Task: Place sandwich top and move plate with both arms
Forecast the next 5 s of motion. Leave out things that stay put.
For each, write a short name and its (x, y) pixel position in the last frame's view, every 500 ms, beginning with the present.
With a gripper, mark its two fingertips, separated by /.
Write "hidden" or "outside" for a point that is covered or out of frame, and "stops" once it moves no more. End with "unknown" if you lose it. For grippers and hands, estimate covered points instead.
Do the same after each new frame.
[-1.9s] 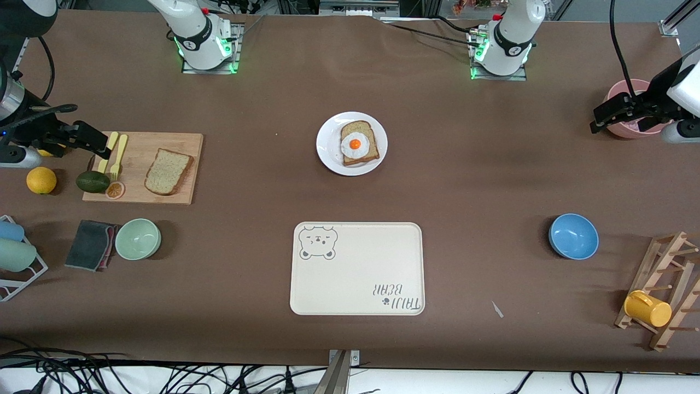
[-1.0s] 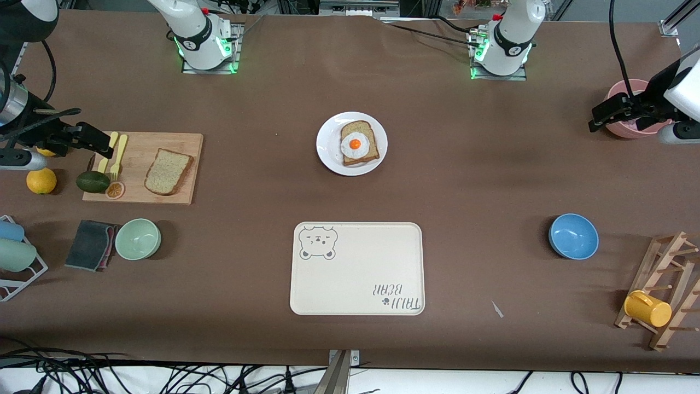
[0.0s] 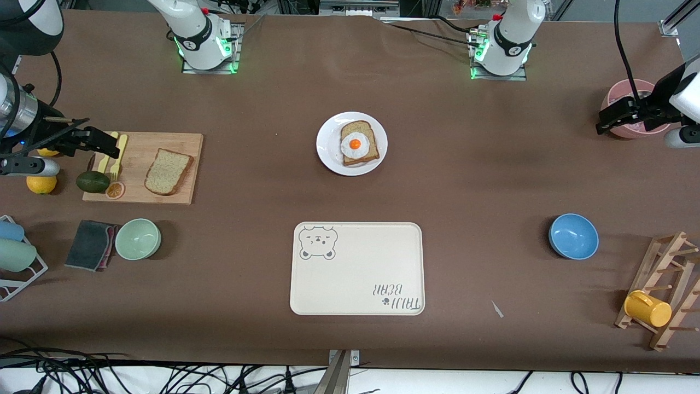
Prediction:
plain bread slice: (168, 172) (168, 172) (168, 172) (168, 172) (168, 172) (168, 172) (168, 172) (168, 172) (167, 169) (188, 167) (262, 152)
robot's right gripper: (76, 152)/(116, 154) (81, 155)/(120, 157) (110, 177)/(143, 181) (142, 177)/(169, 184) (158, 175)/(179, 182) (168, 176)/(186, 183) (172, 177)/(185, 182) (175, 178)/(178, 179) (176, 173)/(178, 173) (200, 174)/(203, 174) (278, 157)/(281, 157)

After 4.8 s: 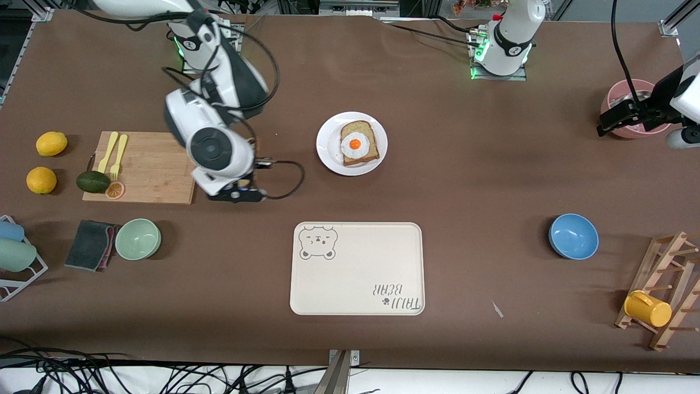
plain bread slice: (233, 160) (301, 142) (335, 140) (347, 142) stops
robot's left gripper: (600, 131)/(642, 127) (604, 134)/(646, 128) (604, 134)/(646, 129) (607, 134)/(649, 128) (606, 135)/(647, 130) (601, 141)/(641, 135) (582, 154)/(611, 149) (528, 169)/(548, 163) (496, 160)/(514, 159) (470, 154)/(484, 153) (418, 151)/(431, 152)
robot's right gripper: (247, 165)/(250, 165) (316, 135)/(319, 135) (348, 135)/(350, 135) (359, 137)/(362, 137) (357, 139)/(360, 139) (343, 145)/(366, 148) (282, 158)/(316, 166) (186, 176)/(223, 181) (131, 171)/(170, 174) (107, 161)/(147, 166) (88, 149)/(129, 155)

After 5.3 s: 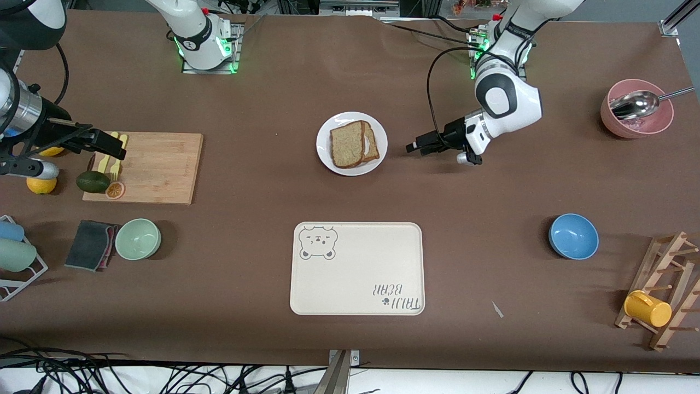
plain bread slice: (347, 144) (347, 144) (347, 144) (347, 144) (346, 145) (344, 146) (342, 158) (350, 196) (365, 243) (362, 265) (360, 272)
white round plate: (351, 143) (351, 143) (351, 143) (351, 143) (350, 144) (349, 144) (348, 156) (353, 193) (368, 238) (366, 259) (361, 267)
bread slice with fried egg: (359, 143) (359, 143) (359, 143) (359, 143) (358, 144) (357, 144) (356, 154) (362, 190) (376, 233) (373, 254) (369, 261)
robot's left gripper: (407, 150)/(420, 153) (393, 142)/(406, 147) (382, 136)/(395, 142) (379, 137)/(390, 143) (376, 139)/(382, 142) (377, 140)/(378, 141) (375, 148)/(376, 148) (381, 176)/(382, 176) (394, 218)/(394, 218) (390, 240)/(391, 239) (385, 245)/(386, 245)
robot's right gripper: (83, 149)/(122, 155) (91, 146)/(130, 151) (65, 139)/(105, 144) (54, 139)/(94, 143) (62, 141)/(104, 145) (73, 144)/(115, 147) (74, 145)/(116, 148) (67, 145)/(109, 149) (69, 153)/(111, 157) (78, 157)/(120, 160) (82, 157)/(124, 159)

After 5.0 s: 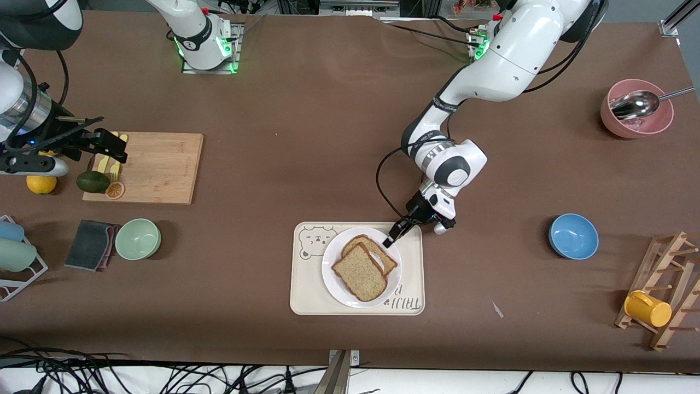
robot's left gripper: (385, 245)/(386, 245) (386, 248)/(395, 243) (391, 231)/(404, 226) (417, 205)/(433, 201) (449, 206)/(470, 206) (498, 220)/(524, 223) (538, 222)/(566, 231) (557, 219)/(585, 232) (577, 213)/(608, 221) (576, 196)/(610, 198) (573, 176)/(611, 174)
robot's right gripper: (82, 157)/(123, 159) (78, 155)/(119, 160) (78, 152)/(118, 157) (81, 149)/(120, 155) (75, 148)/(115, 154) (75, 148)/(115, 154) (73, 149)/(113, 155) (70, 150)/(111, 155) (66, 147)/(108, 151) (63, 138)/(106, 141) (69, 141)/(111, 144)

